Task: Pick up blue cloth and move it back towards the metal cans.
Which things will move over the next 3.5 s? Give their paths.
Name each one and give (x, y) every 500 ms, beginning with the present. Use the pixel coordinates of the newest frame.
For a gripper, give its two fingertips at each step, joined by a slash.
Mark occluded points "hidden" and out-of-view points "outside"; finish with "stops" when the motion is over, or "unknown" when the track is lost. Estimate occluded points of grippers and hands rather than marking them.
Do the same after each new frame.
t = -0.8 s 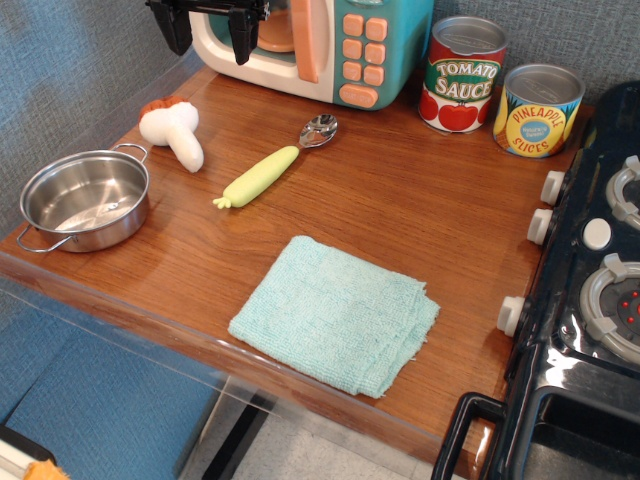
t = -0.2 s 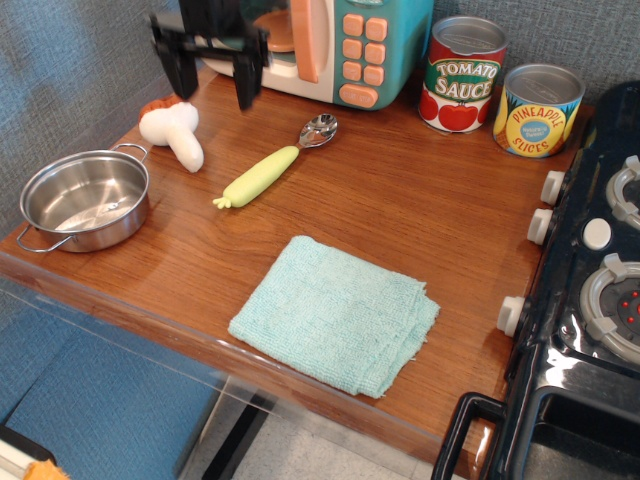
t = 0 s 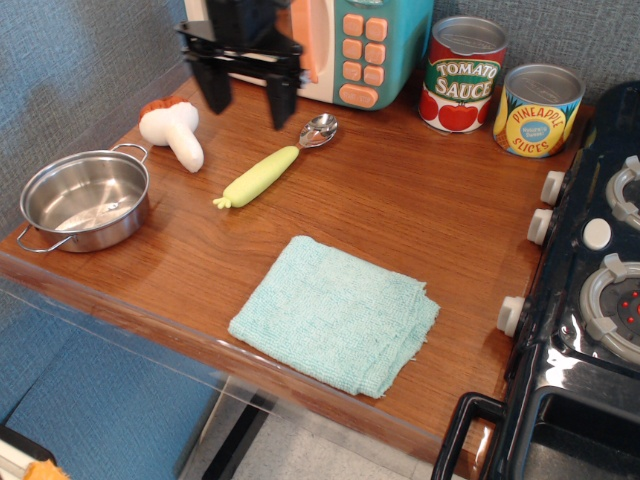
light blue folded cloth: (334, 314) (334, 314) (336, 312) (342, 305) (347, 299) (379, 254) (411, 210) (436, 174)
black robot gripper: (219, 113)/(279, 129) (256, 205)/(315, 234) (280, 266)/(338, 302) (283, 277)/(342, 313) (286, 289)/(345, 325) (326, 241)/(386, 270) (365, 193)/(428, 214) (397, 155)/(461, 170)

